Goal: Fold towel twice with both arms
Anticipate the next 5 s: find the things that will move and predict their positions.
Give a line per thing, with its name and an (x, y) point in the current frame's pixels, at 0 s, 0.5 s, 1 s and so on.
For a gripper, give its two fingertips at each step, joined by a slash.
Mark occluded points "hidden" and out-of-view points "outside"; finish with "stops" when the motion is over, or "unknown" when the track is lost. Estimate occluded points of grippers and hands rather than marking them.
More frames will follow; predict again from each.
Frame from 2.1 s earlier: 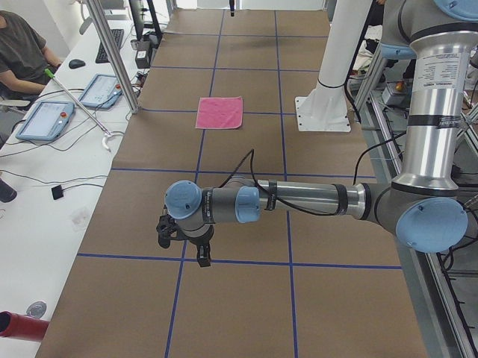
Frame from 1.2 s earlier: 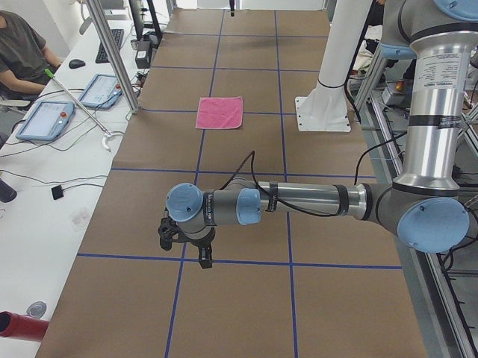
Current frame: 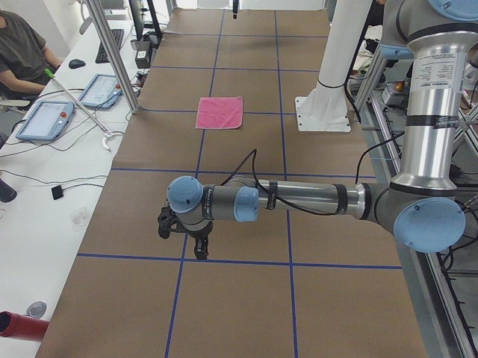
robot's left gripper: (205, 250)/(207, 223) (205, 238)/(209, 213) (204, 228)/(207, 204) (205, 184)/(204, 163) (212, 156)/(207, 138) (222, 140)/(217, 124) (224, 137)/(218, 121) stops
robot's right gripper: (235, 22)/(236, 17) (234, 35)/(235, 30) (229, 57)/(233, 52) (232, 82)/(239, 76) (233, 90)/(241, 85) (232, 96)/(241, 91) (233, 99)/(240, 95) (234, 99)/(239, 97) stops

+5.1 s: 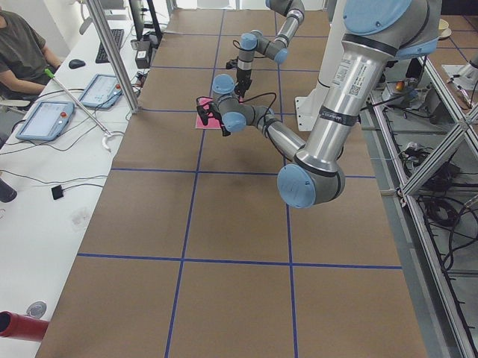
robot's left gripper: (224, 135)/(217, 120) (224, 135)/(217, 119) (224, 135)/(217, 120) (224, 135)/(218, 120) (225, 135)/(218, 120) (229, 133)/(221, 118) (242, 131)/(235, 118) (248, 128)/(243, 120) stops
robot's right gripper: (237, 100)/(241, 98) (238, 100)/(241, 98) (238, 99)/(241, 98) (238, 98)/(240, 97) (240, 97)/(240, 97) (245, 93)/(245, 93) (249, 93)/(249, 93) stops

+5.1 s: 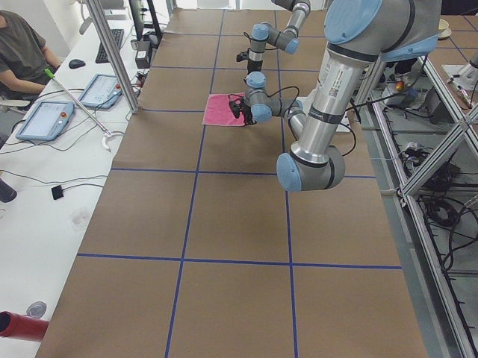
pink and grey towel: (226, 110) (230, 109) (234, 109) (238, 109) (240, 109) (242, 108) (244, 108) (243, 109) stops
robot's left gripper: (246, 125)/(245, 123) (246, 121)/(246, 121) (250, 117)/(250, 117) (258, 111)/(258, 111) (261, 112)/(261, 112) (262, 112)/(262, 112) (263, 113)/(263, 113) (263, 113)/(263, 113) (254, 113)/(254, 113) (245, 114)/(245, 114) (237, 117)/(237, 117)
robot's right gripper: (249, 92)/(249, 92) (249, 92)/(249, 92) (252, 90)/(252, 90) (257, 87)/(257, 87) (262, 87)/(262, 87) (266, 88)/(266, 88) (268, 89)/(268, 89) (268, 88)/(268, 88) (254, 88)/(254, 88) (241, 88)/(241, 88) (235, 88)/(235, 88)

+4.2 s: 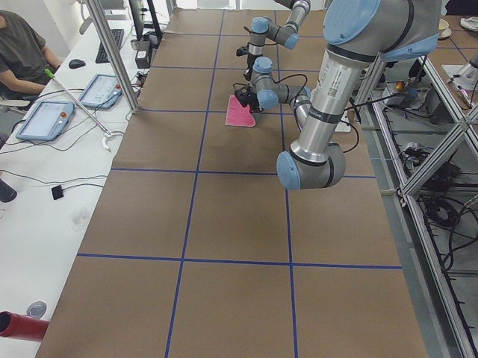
robot's left gripper: (251, 113)/(251, 113) (242, 115)/(242, 115) (236, 117)/(236, 117) (230, 115)/(230, 115) (227, 116)/(227, 116) (227, 117)/(227, 117) (227, 118)/(227, 118) (227, 118)/(227, 118) (227, 119)/(226, 118) (229, 121)/(224, 115) (226, 120)/(222, 114)
robot's right gripper: (249, 88)/(249, 88) (239, 89)/(239, 89) (235, 88)/(235, 88) (234, 89)/(234, 89) (233, 90)/(233, 90) (233, 90)/(233, 90) (232, 90)/(232, 90) (230, 91)/(232, 90) (229, 91)/(233, 90) (229, 91)/(233, 90) (234, 91)/(239, 89)

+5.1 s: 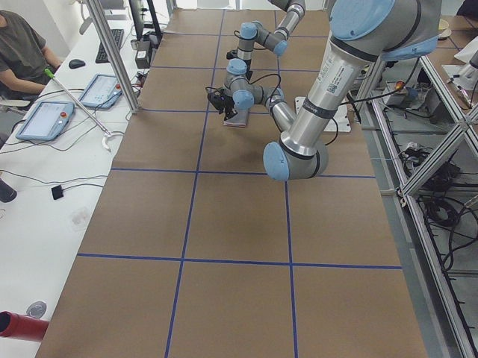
pink and grey towel: (237, 110) (237, 110) (237, 110) (237, 110) (237, 110) (241, 110) (247, 109) stops
robot's left gripper: (225, 120)/(221, 114) (224, 121)/(218, 113) (225, 120)/(218, 112) (225, 121)/(218, 112) (225, 121)/(218, 113) (225, 122)/(218, 113) (226, 120)/(219, 111) (226, 118)/(220, 110) (227, 118)/(220, 109) (235, 119)/(228, 111) (245, 123)/(240, 116)
robot's right gripper: (236, 92)/(242, 90) (241, 95)/(249, 93) (244, 97)/(252, 95) (245, 97)/(252, 96) (247, 97)/(250, 96) (248, 96)/(248, 96) (255, 92)/(255, 92) (273, 95)/(273, 95) (272, 97)/(278, 94) (255, 89)/(268, 85) (240, 84)/(252, 81)

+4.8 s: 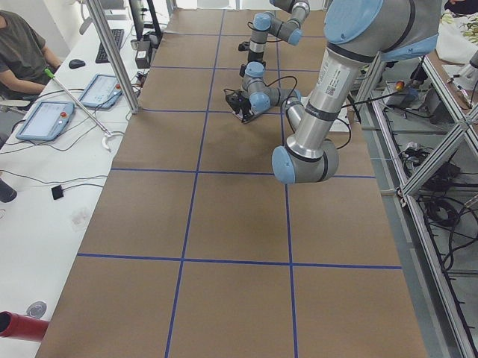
robot's left gripper: (243, 122)/(237, 115) (247, 124)/(243, 118) (248, 124)/(245, 120) (247, 123)/(245, 121) (246, 122)/(246, 122) (246, 120)/(246, 119) (248, 121)/(245, 117) (248, 121)/(246, 118) (248, 122)/(246, 119) (248, 121)/(248, 121) (243, 117)/(243, 117)
robot's right gripper: (243, 84)/(256, 81) (238, 84)/(250, 81) (237, 83)/(249, 80) stops

